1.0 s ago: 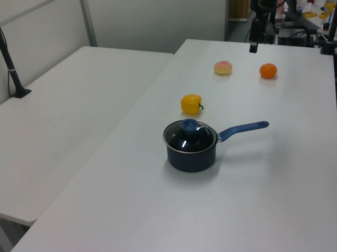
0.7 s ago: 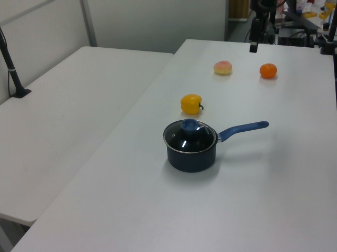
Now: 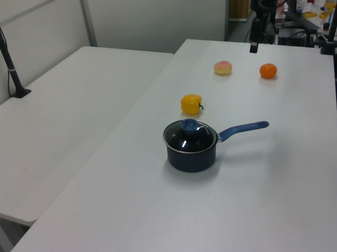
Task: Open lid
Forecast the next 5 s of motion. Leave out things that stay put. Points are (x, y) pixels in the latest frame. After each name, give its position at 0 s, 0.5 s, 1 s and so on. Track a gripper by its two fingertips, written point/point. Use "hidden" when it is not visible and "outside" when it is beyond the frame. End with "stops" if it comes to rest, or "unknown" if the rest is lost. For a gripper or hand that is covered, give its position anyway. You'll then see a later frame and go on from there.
glass lid with blue knob: (190, 135) (190, 135) (190, 135) (190, 135) (189, 136) (188, 138) (186, 136) (191, 118) (217, 97) (251, 81) (276, 79)
gripper: (259, 42)/(254, 52) (247, 55)/(243, 66) (211, 81)/(205, 92) (198, 105)/(191, 119) (193, 119)/(185, 134) (191, 121)/(183, 136) (188, 123)/(183, 134) (192, 104)/(187, 114) (218, 81)/(213, 92) (247, 67)/(245, 78) (273, 64)/(273, 74)

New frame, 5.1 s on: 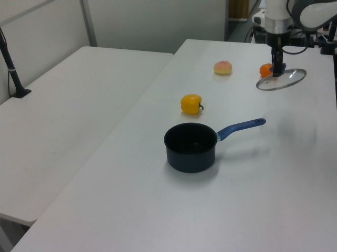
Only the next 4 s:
glass lid with blue knob: (281, 79) (281, 98) (279, 105) (277, 108) stops
gripper: (275, 68)/(276, 77) (276, 87)/(277, 97) (273, 95)/(275, 105) (274, 95)/(275, 106) (275, 86)/(277, 102) (274, 54)/(271, 66) (280, 31)/(274, 40) (274, 34)/(268, 42) (257, 35)/(253, 44)

